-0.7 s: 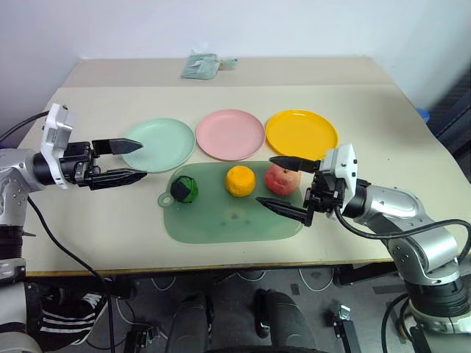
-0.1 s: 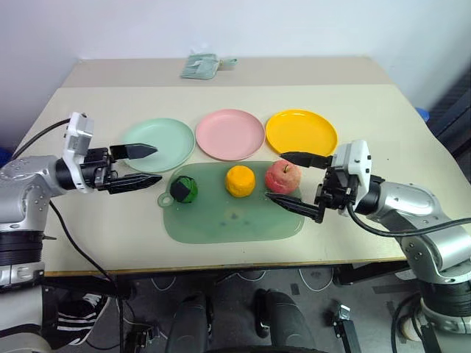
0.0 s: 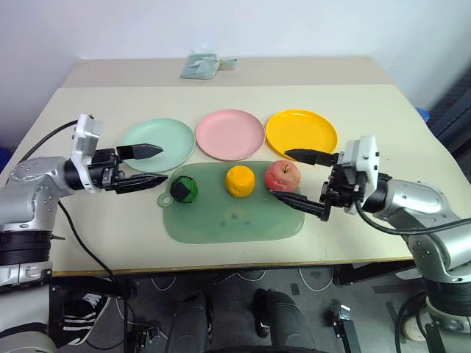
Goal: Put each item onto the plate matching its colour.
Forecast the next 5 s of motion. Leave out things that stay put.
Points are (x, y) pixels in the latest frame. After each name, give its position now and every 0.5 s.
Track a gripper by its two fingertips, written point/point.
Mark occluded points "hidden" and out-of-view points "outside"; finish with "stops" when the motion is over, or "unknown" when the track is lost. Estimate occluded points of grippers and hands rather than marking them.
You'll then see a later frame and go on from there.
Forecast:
green and black ball: (184, 189) (185, 189) (187, 189) (188, 190) (189, 190) (189, 191) (190, 191) (188, 177) (173, 146) (150, 132) (140, 134)
left gripper: (163, 150)/(169, 177) (175, 162)/(181, 190) (186, 174)/(194, 203) (185, 182)/(195, 209) (190, 178)/(198, 204) (193, 174)/(201, 198) (194, 174)/(202, 194) (191, 162)/(199, 179) (172, 131)/(184, 144) (155, 116)/(174, 127) (173, 126)/(188, 150)
right gripper: (284, 152)/(269, 191) (286, 153)/(273, 194) (287, 154)/(276, 196) (287, 152)/(276, 193) (288, 152)/(276, 193) (288, 151)/(276, 193) (288, 150)/(276, 192) (289, 142)/(276, 184) (289, 124)/(269, 163) (285, 115)/(262, 150) (279, 122)/(258, 157)

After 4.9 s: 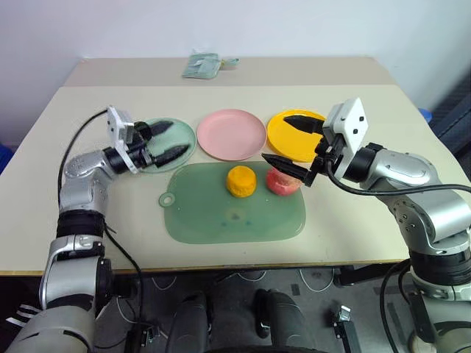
green and black ball: (140, 134) (139, 135) (138, 137) (135, 138) (131, 139) (130, 139) (135, 137) stops
yellow-orange fruit: (241, 181) (240, 181) (239, 181) (256, 165) (284, 139) (305, 128) stops
red apple: (283, 178) (282, 178) (281, 178) (279, 177) (276, 176) (275, 176) (280, 176) (281, 177) (277, 179) (247, 117) (234, 138)
left gripper: (174, 122)/(190, 145) (172, 143)/(183, 169) (170, 164)/(176, 192) (169, 158)/(176, 186) (172, 143)/(182, 169) (175, 137)/(187, 162) (181, 149)/(188, 176) (190, 157)/(194, 190) (188, 158)/(192, 188) (169, 139)/(187, 161) (162, 145)/(180, 167)
right gripper: (283, 118)/(261, 154) (265, 139)/(245, 169) (247, 159)/(228, 183) (260, 149)/(243, 169) (288, 124)/(272, 139) (304, 113)/(287, 128) (292, 124)/(270, 146) (286, 152)/(267, 174) (284, 163)/(265, 184) (255, 104)/(235, 123) (246, 116)/(225, 134)

